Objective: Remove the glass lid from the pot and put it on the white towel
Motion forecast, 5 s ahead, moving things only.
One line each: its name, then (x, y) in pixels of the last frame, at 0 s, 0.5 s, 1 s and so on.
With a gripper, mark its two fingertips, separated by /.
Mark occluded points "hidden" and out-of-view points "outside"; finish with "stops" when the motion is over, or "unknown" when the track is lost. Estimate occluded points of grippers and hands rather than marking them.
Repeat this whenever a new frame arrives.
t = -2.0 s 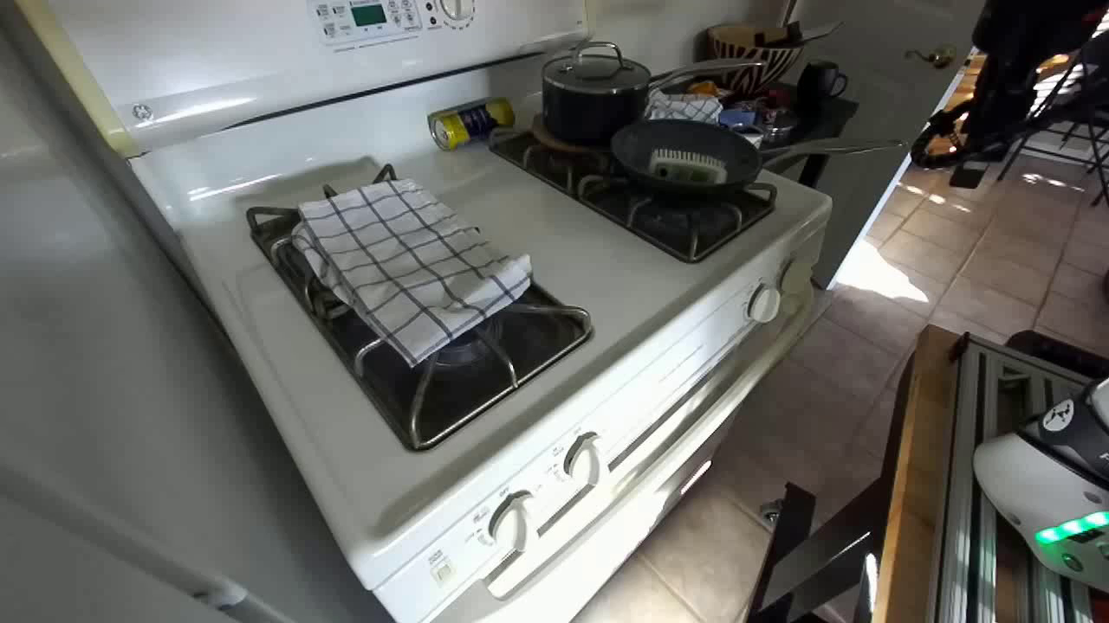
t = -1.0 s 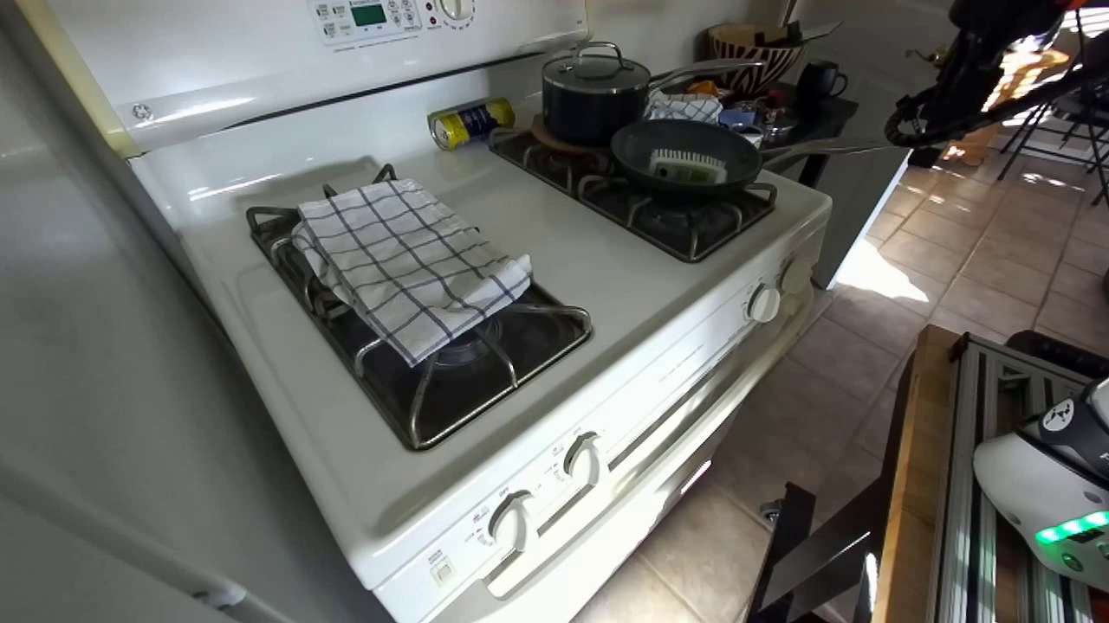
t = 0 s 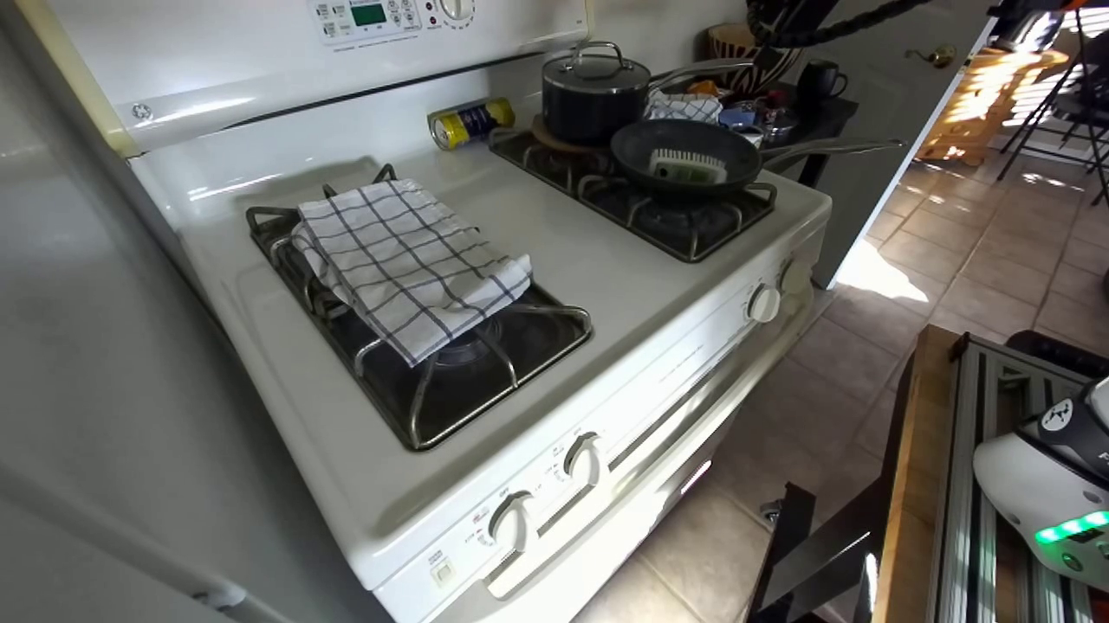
gripper: (761, 22)/(759, 65) (763, 20)/(760, 63) outside/(723, 31) outside/(640, 33) outside/(614, 18) outside/(613, 18) outside/(606, 13) outside/(592, 15) (595, 11)/(596, 40) stops

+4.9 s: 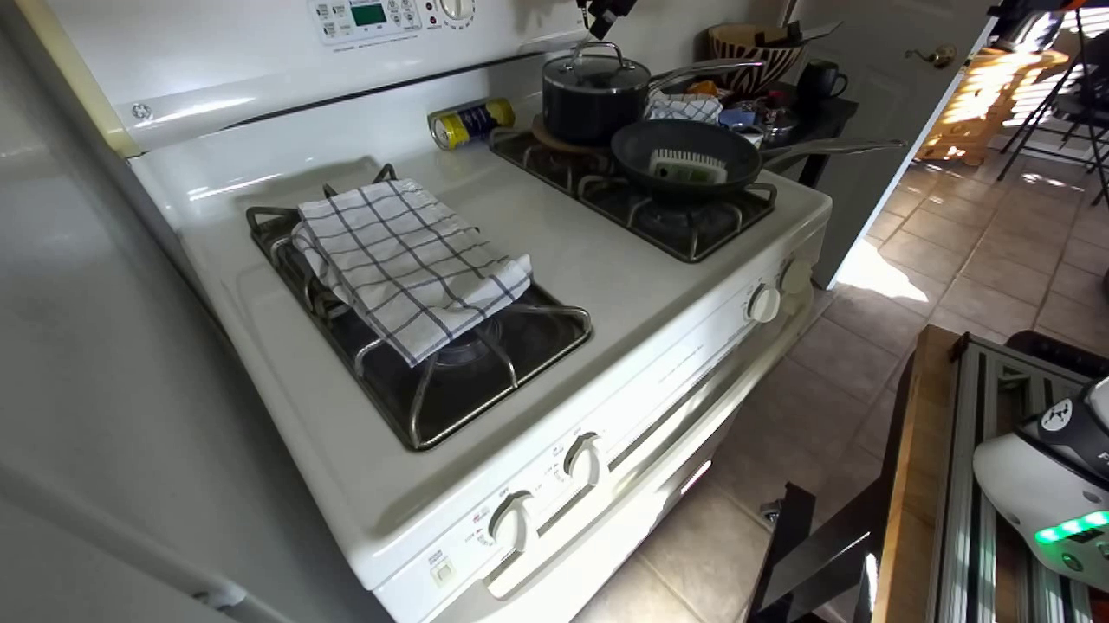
glass lid with metal handle: (596, 71) (596, 71) (596, 71) (596, 71) (596, 71) (596, 70) (593, 54) (577, 42) (549, 31) (528, 33) (527, 38)
gripper: (593, 17)/(596, 37) (593, 17)/(596, 38) (590, 25)/(594, 45) (593, 47)/(597, 61) (595, 55)/(596, 59) (595, 54)/(596, 57) (589, 35)/(590, 39) (576, 23)/(577, 27) (548, 9)/(549, 12) (521, 6)/(524, 11) (523, 12)/(525, 17)

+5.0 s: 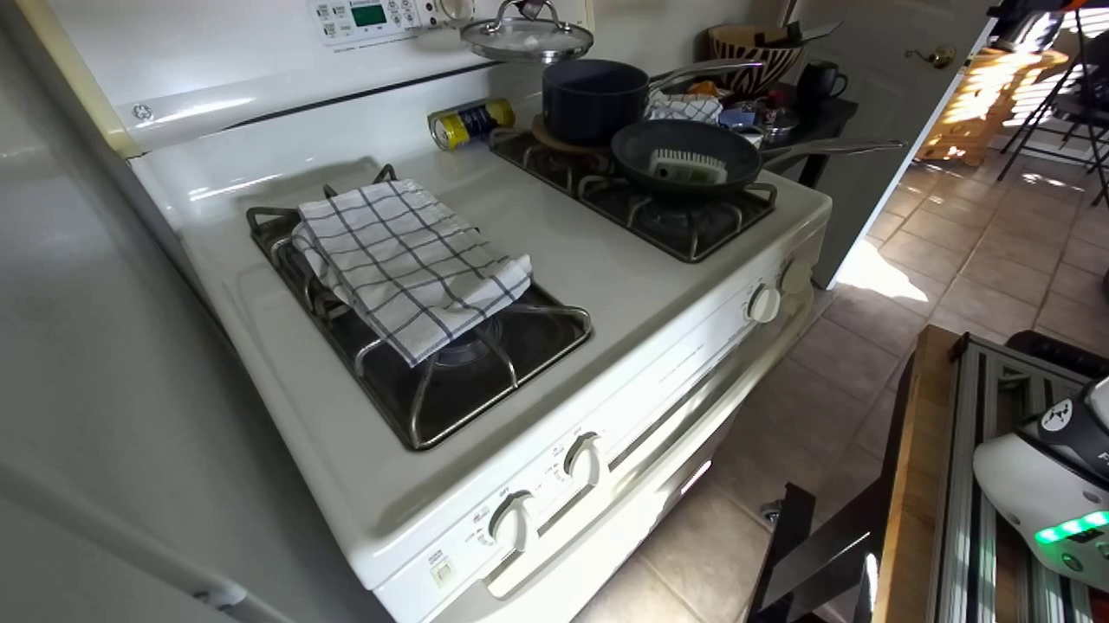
glass lid with metal handle: (527, 38) (517, 46) (481, 64) (459, 103) (467, 144) (472, 172) (463, 237) (468, 260) (471, 284) (459, 288) (459, 305)
gripper: (523, 12)/(525, 17) (514, 21)/(517, 25) (473, 29)/(477, 34) (449, 65)/(457, 71) (462, 124)/(470, 130) (462, 136)/(471, 142) (449, 202)/(459, 208) (454, 225)/(463, 233) (456, 251)/(465, 259) (447, 257)/(454, 265) (449, 272)/(457, 281)

